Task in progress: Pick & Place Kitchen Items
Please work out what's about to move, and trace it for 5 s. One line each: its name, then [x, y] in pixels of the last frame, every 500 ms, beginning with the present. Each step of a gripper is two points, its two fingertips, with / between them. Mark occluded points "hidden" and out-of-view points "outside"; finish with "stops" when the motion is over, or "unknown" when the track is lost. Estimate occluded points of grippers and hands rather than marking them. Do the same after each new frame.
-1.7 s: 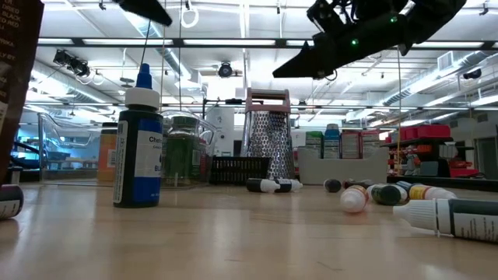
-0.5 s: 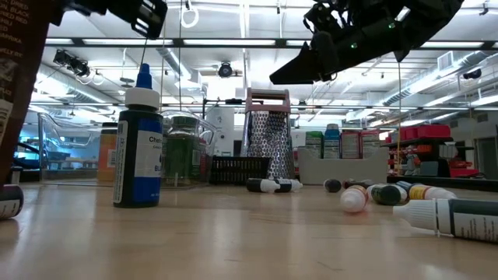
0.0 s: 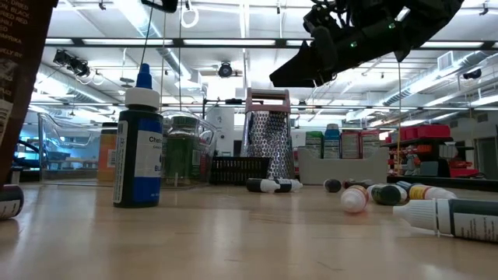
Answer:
brown seasoning pouch: [16, 82] [16, 82] [16, 82] [16, 82] [16, 82] [15, 82] [13, 83] [18, 88] [58, 49] [114, 59] [109, 86]
small dark food coloring bottle: [9, 201] [9, 201] [9, 201] [9, 201] [9, 201] [9, 201] [9, 201] [9, 203] [14, 202] [17, 202] [20, 202]
robot's left gripper: outside outside outside outside outside outside [28, 54]/outside [19, 36]/[18, 34] outside [147, 45]/[147, 45] [131, 65]/[131, 65]
robot's right gripper: [270, 78]/[273, 84] [279, 70]/[275, 83] [283, 68]/[275, 79] [280, 67]/[273, 75] [283, 72]/[275, 80] [287, 79]/[278, 86] [286, 79]/[278, 86] stops

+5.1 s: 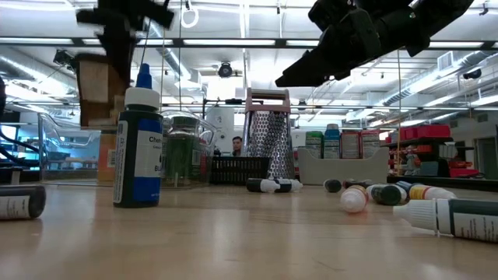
brown seasoning pouch: [105, 92] [95, 145] [102, 146] [108, 148] stops
small navy bottle with white cap: [284, 185] [284, 185] [284, 185] [284, 185] [284, 185] [284, 185] [284, 185] [284, 185] [283, 183] [269, 159] [254, 131]
robot's left gripper: [124, 79]/[124, 79] [115, 110]/[114, 111] [118, 107]/[115, 111] [164, 29]/[163, 29] outside outside [153, 2]/outside outside stops
robot's right gripper: [285, 75]/[277, 84] [285, 75]/[277, 84] [284, 75]/[276, 83] [293, 112]/[287, 116] [293, 150]/[282, 149] [292, 171]/[284, 170] [293, 171]/[287, 172] [295, 191]/[289, 190] [293, 192]/[288, 190] [266, 160]/[265, 158] [257, 138]/[260, 137]

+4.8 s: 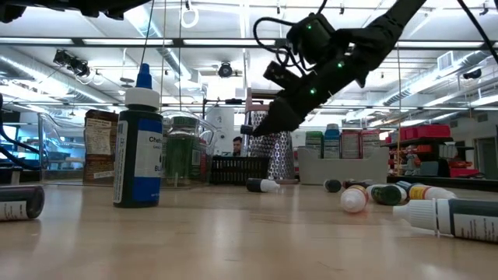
large blue food coloring bottle: [139, 146] [139, 146] [139, 146] [139, 146] [139, 146] [139, 146] [160, 122] [238, 93] [259, 123] [262, 153] [262, 159]
robot's right gripper: [254, 135]/[256, 133] [259, 145]/[263, 142] [232, 99]/[231, 103] outside/[204, 7] [140, 23]/[128, 52] [123, 73]/[117, 88] [134, 71]/[133, 76] [222, 55]/[224, 56] [249, 100]/[251, 101] [250, 138]/[252, 138] [251, 139]/[254, 139]

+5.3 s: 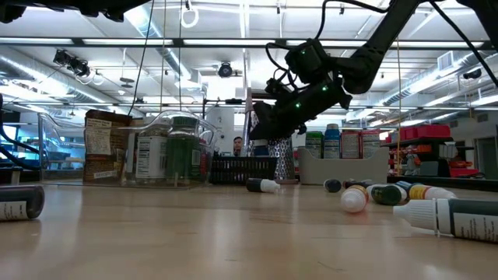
large blue food coloring bottle: [262, 159] [264, 159] [264, 159] [264, 159] [264, 158] [265, 157] [269, 153] [279, 154] [290, 156] [293, 158] [293, 158]
black plastic basket: [243, 170] [243, 170] [243, 170] [243, 170] [243, 170] [242, 168] [244, 165] [258, 168] [271, 171] stops
robot's right gripper: [249, 138]/[256, 139] [251, 91]/[259, 93] [321, 57]/[317, 67] [272, 100]/[275, 100] [267, 163]/[272, 158] [268, 164]/[270, 160] [270, 164]/[270, 163] [296, 153]/[296, 152] [307, 161]/[307, 160] [305, 160]/[302, 157] [284, 99]/[281, 100]

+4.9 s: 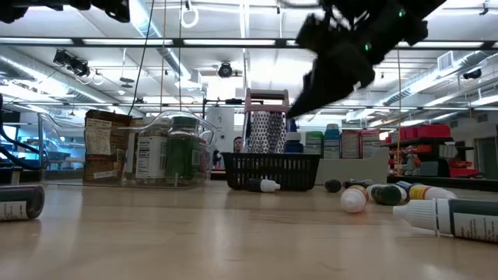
large black food coloring bottle: hidden hidden hidden hidden hidden hidden [8, 79] [95, 101] [204, 127] [246, 149] [255, 153]
robot's left gripper: outside outside outside outside outside outside outside outside [248, 76]/[248, 75] [247, 119]/[248, 119] [246, 120]/[248, 119]
robot's right gripper: [291, 120]/[288, 120] [275, 62]/[273, 66] [277, 58]/[273, 63] [279, 61]/[275, 68] [282, 66]/[278, 72] [282, 67]/[278, 73] stops

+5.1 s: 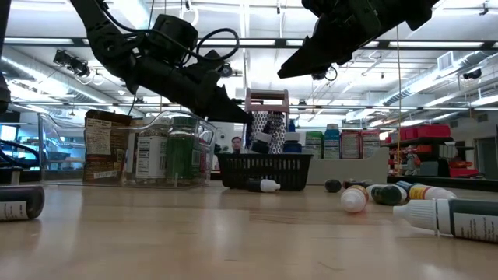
large black food coloring bottle: [258, 153] [247, 158] stops
robot's right gripper: [284, 70]/[280, 75] [284, 70]/[280, 75] [357, 36]/[337, 52] outside outside outside outside outside outside outside outside

